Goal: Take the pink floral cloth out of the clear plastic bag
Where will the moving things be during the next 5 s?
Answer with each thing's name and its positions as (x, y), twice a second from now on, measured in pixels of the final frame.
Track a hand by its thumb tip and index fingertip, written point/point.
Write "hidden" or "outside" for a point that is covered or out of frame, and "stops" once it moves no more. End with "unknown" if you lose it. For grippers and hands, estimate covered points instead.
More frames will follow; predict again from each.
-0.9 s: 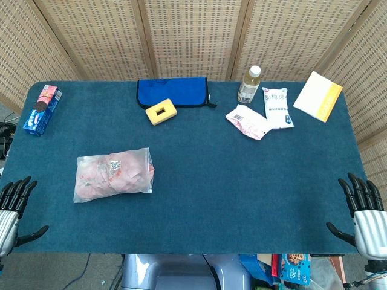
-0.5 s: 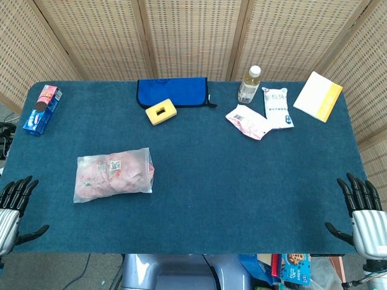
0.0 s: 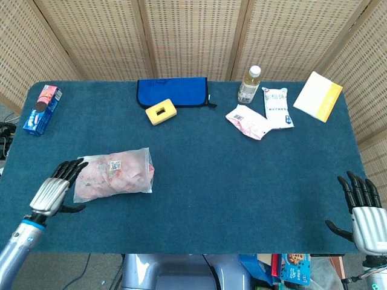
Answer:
clear plastic bag: (114, 175) (114, 175) (121, 175) (143, 172) (181, 175) (212, 178) (222, 175) (224, 175) (225, 177) (222, 180) (208, 187)
pink floral cloth: (115, 175) (115, 175) (122, 175) (144, 172) (182, 176) (213, 179) (223, 177) (223, 178) (222, 181) (219, 183) (207, 189)
left robot hand: (85, 206)/(88, 163) (102, 194)/(104, 156) (113, 188)/(112, 159) (129, 185)/(130, 159) (161, 187)/(167, 161) (190, 188)/(199, 162) (201, 187)/(209, 160) (202, 187)/(211, 160) (204, 188)/(213, 162) (201, 190)/(211, 164) (189, 196)/(199, 171)
right robot hand: (326, 221)/(338, 177) (327, 221)/(339, 176) (325, 221)/(336, 176) (313, 215)/(322, 168) (290, 200)/(292, 158) (267, 191)/(262, 153) (254, 195)/(247, 154) (251, 195)/(245, 156) (248, 193)/(240, 160) (245, 193)/(236, 164) (235, 201)/(228, 175)

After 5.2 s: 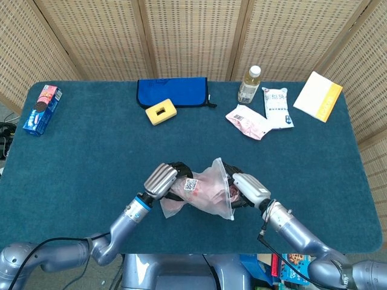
clear plastic bag: (200, 191) (203, 192) (203, 193) (203, 193) (204, 194) (204, 193) (203, 191) (189, 175) (135, 155) (97, 149) (97, 148)
pink floral cloth: (201, 192) (204, 193) (204, 193) (205, 194) (206, 194) (206, 193) (206, 191) (209, 178) (223, 167) (229, 172) (231, 174)
left robot hand: (183, 200)/(192, 176) (175, 197)/(184, 160) (159, 183)/(175, 152) (168, 177)/(182, 157) (174, 173)/(183, 162) (174, 171)/(179, 163) (171, 170)/(175, 164) (150, 159)/(153, 153) (93, 142)/(95, 135) (53, 144)/(51, 132) (54, 166)/(42, 128)
right robot hand: (229, 206)/(225, 181) (234, 207)/(230, 187) (236, 208)/(231, 188) (237, 208)/(232, 189) (238, 208)/(233, 190) (238, 207)/(234, 189) (238, 205)/(236, 190) (243, 195)/(245, 185) (263, 183)/(265, 174) (271, 185)/(274, 172) (294, 193)/(299, 154)

